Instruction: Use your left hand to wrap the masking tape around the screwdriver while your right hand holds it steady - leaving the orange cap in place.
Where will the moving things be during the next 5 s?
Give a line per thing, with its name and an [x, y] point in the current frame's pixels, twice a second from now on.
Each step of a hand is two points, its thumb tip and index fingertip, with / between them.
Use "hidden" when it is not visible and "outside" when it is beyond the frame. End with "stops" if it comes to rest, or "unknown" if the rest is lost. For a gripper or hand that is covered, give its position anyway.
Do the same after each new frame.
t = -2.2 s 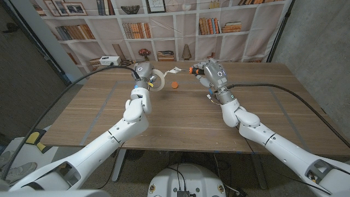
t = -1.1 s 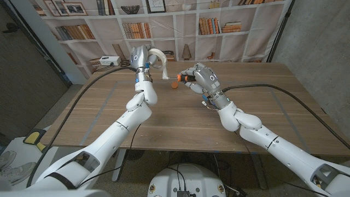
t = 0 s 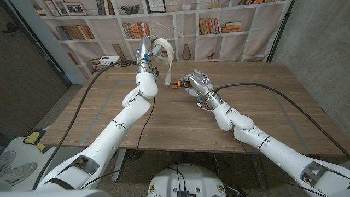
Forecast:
masking tape roll: [163, 51] [167, 54] [172, 58] [175, 58] [176, 60] [173, 66] [171, 69] [170, 70] [167, 73] [164, 76] [162, 78]
orange and black screwdriver: [181, 84] [182, 81] [184, 77] [191, 74] [199, 70] [207, 65] [214, 58] [217, 55] [213, 57] [210, 61] [208, 68]
left robot hand: [160, 49]/[155, 41] [163, 51]/[160, 43] [167, 54]/[165, 47] [170, 55]/[167, 49] [171, 57]/[167, 52] [171, 60]/[165, 56] [170, 64]/[163, 59] [169, 66]/[162, 62] [166, 69]/[159, 64] [163, 71]/[156, 66] [161, 73]/[155, 68]
right robot hand: [185, 89]/[181, 80] [187, 85]/[183, 77] [188, 81]/[185, 73] [194, 79]/[192, 70] [201, 75]/[200, 67] [208, 71]/[208, 62] [214, 65]/[215, 56] [216, 61]/[218, 52] [214, 63]/[214, 53] [212, 67]/[210, 57] [210, 73]/[208, 64]

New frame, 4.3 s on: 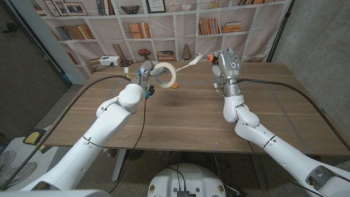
masking tape roll: [165, 75] [163, 77] [161, 79] [159, 81] [158, 86] [157, 90] [157, 92] [161, 92] [163, 91] [165, 92] [167, 94]
orange and black screwdriver: [211, 58] [209, 65] [206, 73] [204, 80] [203, 86] [202, 90] [202, 92] [201, 93] [201, 96] stops
orange cap: [174, 85] [174, 85] [174, 85] [174, 85] [174, 85] [174, 85] [174, 85] [174, 85] [174, 85] [177, 84] [182, 81]
left robot hand: [164, 70]/[157, 65] [162, 72]/[156, 67] [160, 74]/[154, 69] [159, 76]/[153, 72] [158, 81]/[152, 77] [156, 86]/[151, 81] [155, 88]/[150, 83] [157, 86]/[148, 76] [157, 82]/[142, 65] [155, 74]/[141, 60] [154, 66]/[142, 54]
right robot hand: [213, 64]/[211, 54] [211, 71]/[209, 61] [209, 77]/[206, 68] [207, 84]/[204, 75] [206, 90]/[202, 82] [207, 94]/[202, 86] [207, 96]/[201, 87] [207, 96]/[200, 88] [207, 96]/[200, 86] [207, 91]/[202, 79] [205, 81]/[205, 70]

